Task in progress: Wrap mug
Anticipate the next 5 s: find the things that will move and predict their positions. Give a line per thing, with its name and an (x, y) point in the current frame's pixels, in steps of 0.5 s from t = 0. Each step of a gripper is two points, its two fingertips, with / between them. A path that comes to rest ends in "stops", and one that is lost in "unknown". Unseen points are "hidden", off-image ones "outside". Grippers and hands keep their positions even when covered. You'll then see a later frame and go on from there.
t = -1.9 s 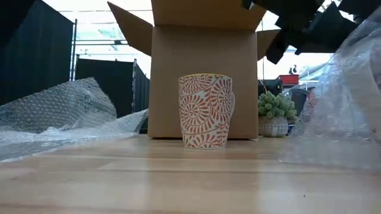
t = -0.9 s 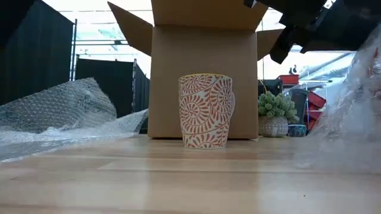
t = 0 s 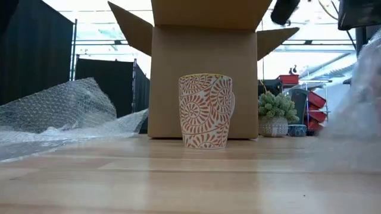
red mug with white dots: hidden (380, 98) hidden hidden hidden hidden hidden (372, 92) (361, 90) (359, 90) (363, 90)
clear bubble wrap sheet: (360, 114) (356, 110) (360, 112) (364, 112) (368, 112) (369, 112) (366, 108) (349, 95) (339, 96) stops
right gripper: outside outside outside outside outside outside outside (363, 80)/(379, 62) (348, 78)/(372, 60) stops

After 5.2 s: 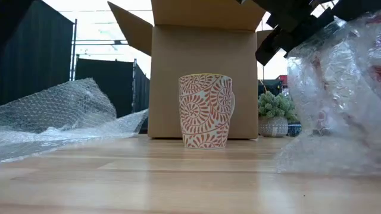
red mug with white dots: (364, 90) (372, 96) (372, 98) (374, 91) (378, 86) (379, 91) (380, 95) hidden hidden hidden hidden
clear bubble wrap sheet: (339, 98) (343, 98) (345, 97) (350, 89) (352, 81) (359, 86) (366, 92) hidden hidden hidden hidden
right gripper: (348, 77)/(374, 59) (358, 58)/(377, 45) (353, 52)/(376, 40) (350, 43)/(375, 33) (357, 27)/(377, 20) outside outside outside outside outside (241, 34)/(248, 29)

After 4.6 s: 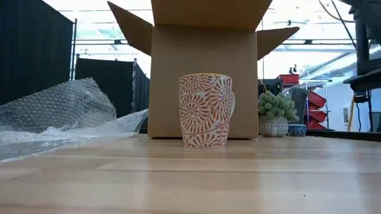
orange swirl patterned mug: (206, 111) (206, 111) (206, 111) (206, 111) (206, 111) (206, 111) (206, 111) (206, 111) (210, 110) (227, 108) (249, 92)
open cardboard box: (204, 70) (202, 70) (201, 69) (199, 69) (194, 71) (190, 72) (187, 73) (187, 71) stops
left gripper: outside outside outside outside outside outside (39, 55)/(46, 53) (37, 59)/(45, 57) (36, 62)/(44, 61) outside outside
right gripper: outside (241, 34)/(248, 29) outside outside outside outside (244, 52)/(227, 50) (231, 61)/(219, 52) (224, 73)/(216, 59) (239, 97)/(231, 81) (260, 95)/(250, 80)

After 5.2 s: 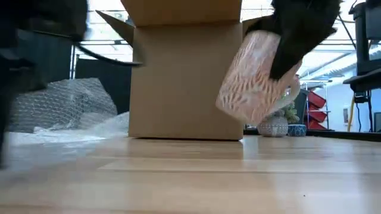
orange swirl patterned mug: (259, 77) (280, 32) (219, 38) (224, 44) (199, 53) (187, 94) (180, 106) (176, 107) (175, 106) (175, 106) (169, 105)
clear bubble wrap sheet: (60, 128) (140, 159) (140, 159) (168, 159) (180, 158) (182, 158) (182, 158) (177, 136) (173, 144) (170, 143) (170, 144)
left gripper: (1, 169)/(5, 162) (211, 85)/(229, 67) (45, 130)/(55, 124) (140, 128)/(153, 116) (120, 65)/(127, 48) (77, 98)/(81, 88) (63, 146)/(70, 140) (56, 163)/(67, 153) (105, 106)/(113, 76) (167, 34)/(174, 24) (164, 80)/(173, 71)
right gripper: (274, 80)/(261, 65) (301, 15)/(286, 6) (242, 23)/(230, 13) (245, 39)/(233, 28) (211, 54)/(202, 42) (195, 98)/(187, 84) (189, 98)/(182, 84) (239, 59)/(247, 50) (336, 136)/(302, 121) (348, 170)/(303, 151) (320, 172)/(285, 152)

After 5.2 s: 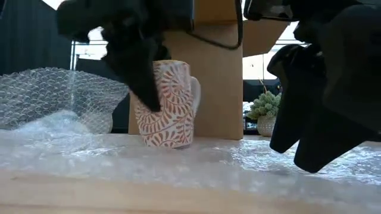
orange swirl patterned mug: (166, 104) (122, 88) (100, 102) (97, 103) (85, 101) (76, 99) stops
clear bubble wrap sheet: (170, 146) (170, 146) (169, 148) (168, 149) (168, 151) (168, 152) stops
left gripper: (156, 111)/(167, 98) (112, 101)/(128, 89) (84, 114)/(103, 102) (80, 112)/(99, 101) (54, 95)/(77, 86) (29, 73)/(51, 66) (17, 34)/(24, 30) (19, 46)/(28, 42) (12, 72)/(23, 68) (21, 61)/(30, 57) (37, 27)/(43, 25)
right gripper: (307, 171)/(277, 151) (317, 171)/(284, 152) (365, 177)/(323, 158) (380, 175)/(360, 157) (380, 175)/(360, 158) (380, 175)/(360, 159) (380, 175)/(359, 159) (380, 175)/(353, 158) (380, 174)/(349, 157) stops

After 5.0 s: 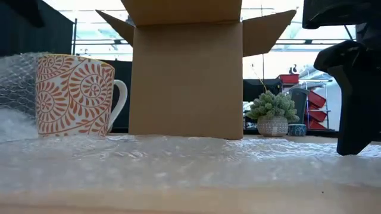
clear bubble wrap sheet: (166, 153) (166, 153) (166, 153) (166, 153) (166, 152) (165, 147) (160, 136) (160, 136) (161, 141) (161, 144) (161, 145)
left gripper: (37, 27)/(43, 25) (71, 45)/(80, 42) (89, 73)/(105, 71) (79, 73)/(93, 70) (83, 59)/(91, 57) (102, 26)/(107, 23) (156, 11)/(164, 7) (207, 30)/(215, 25) (164, 35)/(172, 31) (69, 24)/(77, 21) (45, 80)/(68, 73)
right gripper: (380, 174)/(347, 156) (380, 174)/(346, 155) (380, 174)/(348, 156) (380, 174)/(348, 156) (380, 175)/(352, 160) (380, 176)/(354, 162) (380, 177)/(355, 163) (380, 177)/(355, 163) (380, 177)/(354, 162) (380, 177)/(354, 162) (380, 178)/(352, 165)

